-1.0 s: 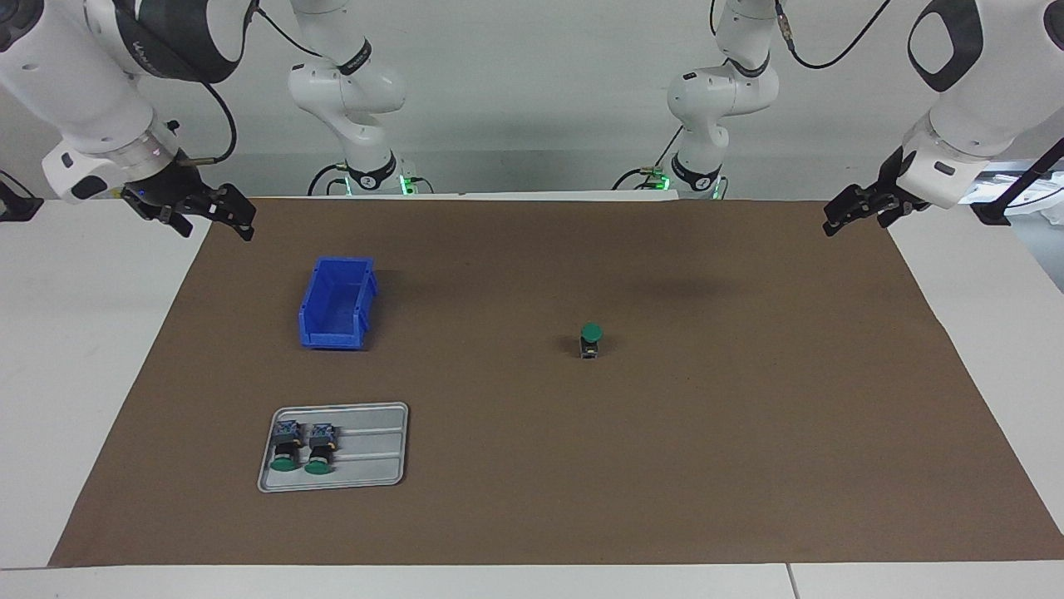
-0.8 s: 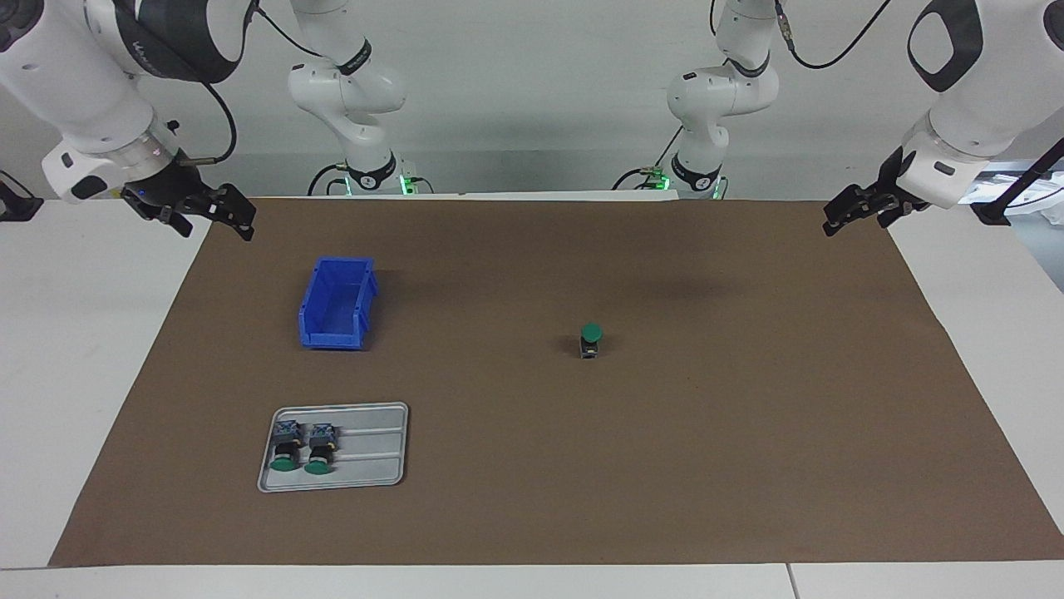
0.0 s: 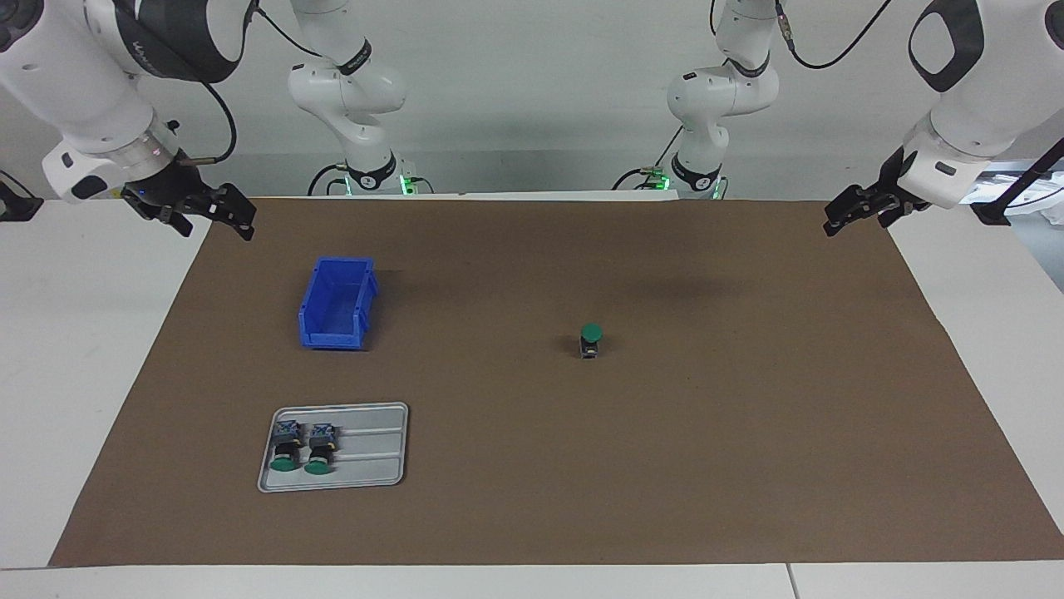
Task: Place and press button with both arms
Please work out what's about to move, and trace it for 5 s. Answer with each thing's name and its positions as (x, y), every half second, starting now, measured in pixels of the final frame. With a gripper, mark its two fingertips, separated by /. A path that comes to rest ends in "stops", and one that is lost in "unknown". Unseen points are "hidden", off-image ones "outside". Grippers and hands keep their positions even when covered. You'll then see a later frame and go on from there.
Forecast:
green push button: (590, 341) (590, 341) (590, 341) (590, 341) (590, 341) (590, 341) (590, 341) (582, 338) (442, 336) (314, 308) (317, 307)
robot's right gripper: (190, 231)/(247, 235) (335, 243)/(394, 240) (520, 323)/(573, 325) (551, 355)/(600, 358) (569, 347)/(617, 346) (564, 347)/(609, 344) (571, 344)/(604, 341) (571, 341)/(588, 340) (432, 339)/(453, 338) (306, 308)/(326, 306) (305, 307)/(323, 305)

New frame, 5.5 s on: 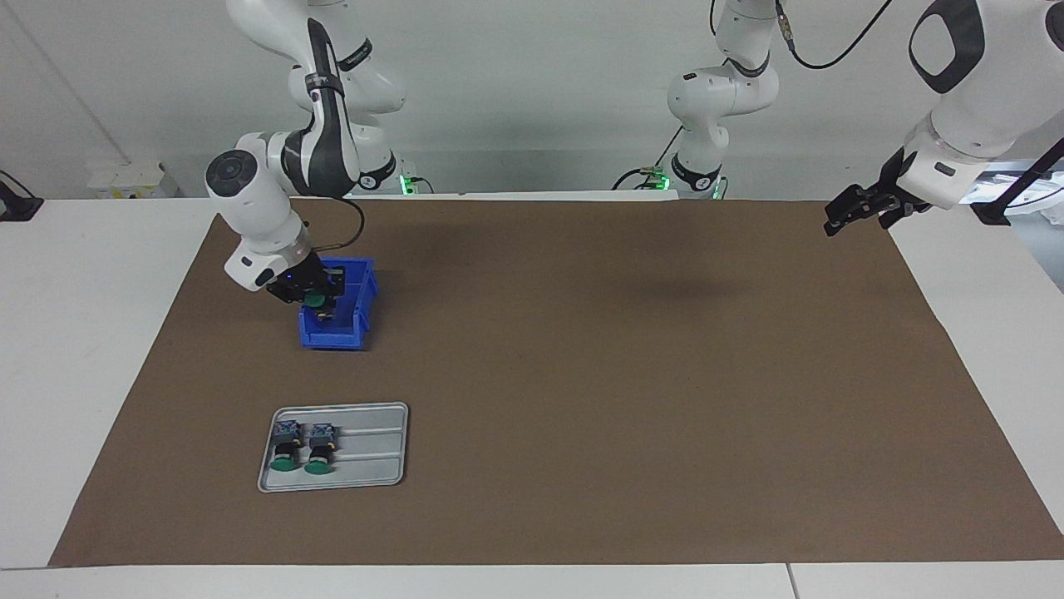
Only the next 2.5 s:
robot's right gripper: (316, 307)/(334, 305) (328, 310)/(345, 307) (325, 310)/(347, 307) (319, 312)/(349, 307) (281, 308)/(332, 300) (216, 262)/(275, 258)

